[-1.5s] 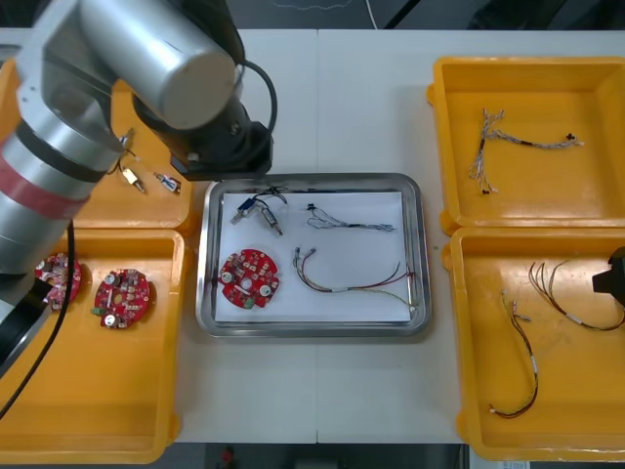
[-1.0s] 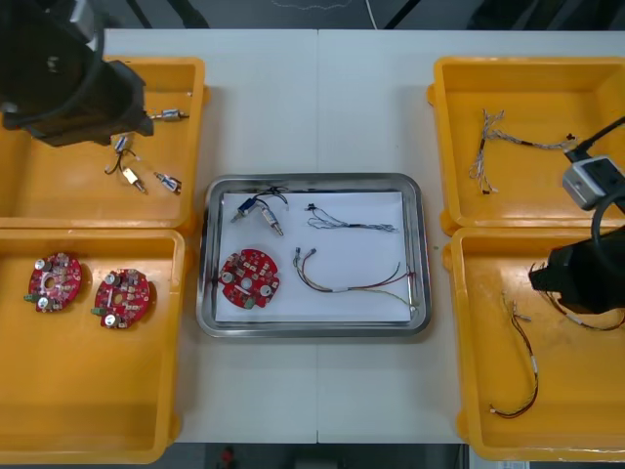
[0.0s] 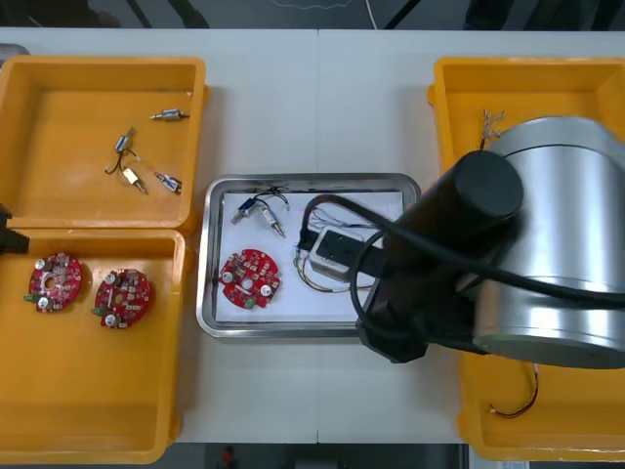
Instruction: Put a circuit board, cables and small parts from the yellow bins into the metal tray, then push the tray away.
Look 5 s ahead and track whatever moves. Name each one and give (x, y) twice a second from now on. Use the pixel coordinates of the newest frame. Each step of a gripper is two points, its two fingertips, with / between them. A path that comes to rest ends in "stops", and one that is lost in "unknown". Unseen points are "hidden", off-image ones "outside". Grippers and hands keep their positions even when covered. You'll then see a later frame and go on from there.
metal tray: (313, 255) (313, 255) (313, 255) (313, 255) (313, 252) (314, 237) (317, 199) (318, 165) (315, 141) (314, 119) (323, 103)
round red circuit board: (249, 278) (249, 278) (249, 278) (249, 278) (249, 277) (251, 261) (257, 221) (258, 186) (256, 163) (256, 141) (264, 124)
small wired metal parts: (261, 210) (261, 210) (261, 210) (261, 210) (260, 208) (263, 194) (269, 160) (271, 130) (268, 109) (268, 91) (276, 75)
grey cable bundle: (346, 221) (346, 221) (346, 221) (346, 221) (346, 218) (347, 206) (352, 173) (351, 141) (348, 117) (345, 97) (353, 84)
multicoloured cable bundle: (353, 281) (353, 281) (353, 281) (353, 281) (353, 279) (354, 265) (358, 224) (358, 189) (355, 163) (353, 140) (358, 127)
left gripper: (29, 239)/(26, 252) (25, 247)/(23, 260) (21, 254)/(19, 268) (18, 262)/(16, 276) stops
right gripper: (358, 322)/(363, 333) (345, 325)/(348, 335) (332, 327)/(333, 338) (318, 329)/(318, 340) (318, 326)/(318, 336) (317, 309)/(317, 320) (315, 265)/(315, 276) (314, 230)/(314, 240) (315, 202)/(315, 213) (318, 177)/(318, 188) (323, 160)/(323, 170)

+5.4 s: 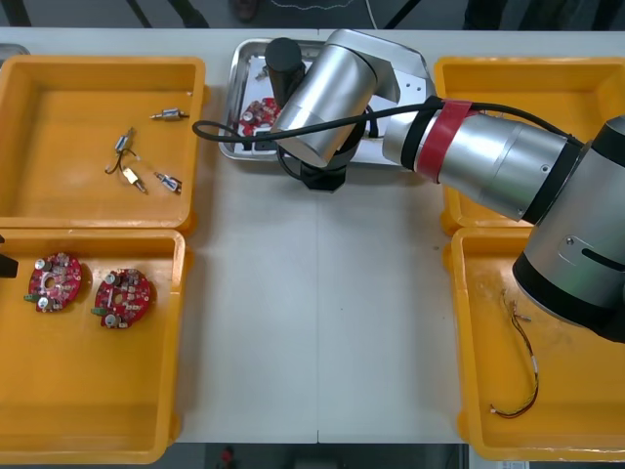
right gripper: (322, 158)/(322, 168) (321, 158)/(321, 168) (320, 158)/(320, 168) (330, 166)/(328, 176) (341, 175)/(339, 186) (371, 189)/(367, 200) (471, 220)/(471, 232) (563, 246)/(565, 259) (583, 257)/(585, 269) (593, 274)/(594, 288) (596, 273)/(597, 287)

